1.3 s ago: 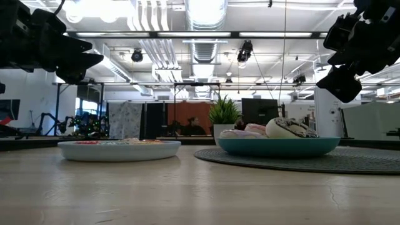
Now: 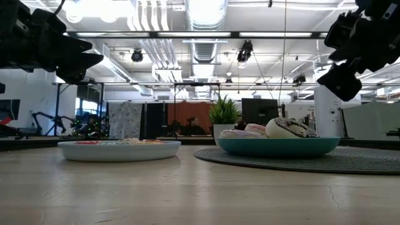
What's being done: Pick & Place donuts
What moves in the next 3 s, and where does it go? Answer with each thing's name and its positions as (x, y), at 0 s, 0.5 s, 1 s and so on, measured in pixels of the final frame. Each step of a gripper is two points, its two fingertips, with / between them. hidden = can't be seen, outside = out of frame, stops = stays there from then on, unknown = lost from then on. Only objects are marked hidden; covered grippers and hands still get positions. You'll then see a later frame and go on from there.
robot's right gripper: (329, 64)/(319, 84) (325, 21)/(310, 36) (330, 38)/(315, 49) (329, 49)/(314, 56) stops

